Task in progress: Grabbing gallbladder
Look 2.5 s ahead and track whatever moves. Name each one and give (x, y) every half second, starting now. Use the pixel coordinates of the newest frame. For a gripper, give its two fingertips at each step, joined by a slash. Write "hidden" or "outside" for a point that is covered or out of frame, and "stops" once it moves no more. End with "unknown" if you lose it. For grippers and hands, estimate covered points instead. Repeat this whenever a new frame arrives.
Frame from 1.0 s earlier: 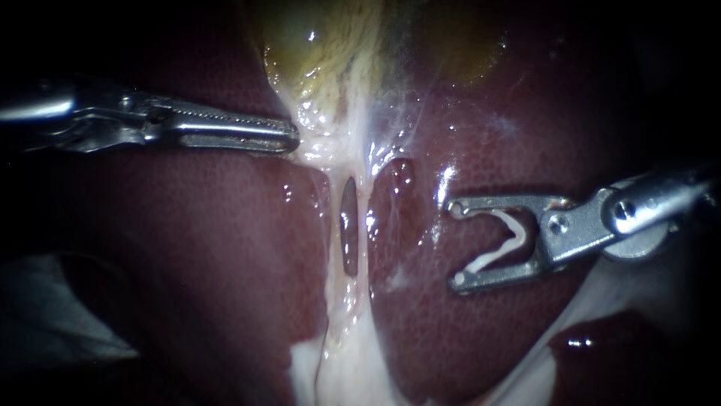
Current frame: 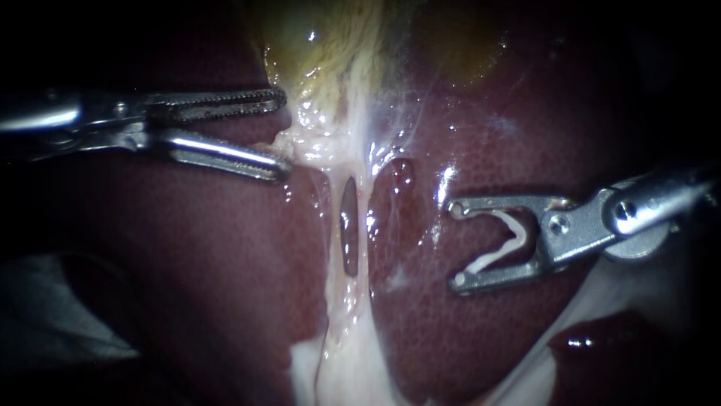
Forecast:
left gripper: (284, 98)/(288, 173) (293, 118)/(296, 172) (302, 138)/(303, 171) (312, 159)/(311, 170) (304, 159)/(303, 169) (263, 114)/(261, 130)

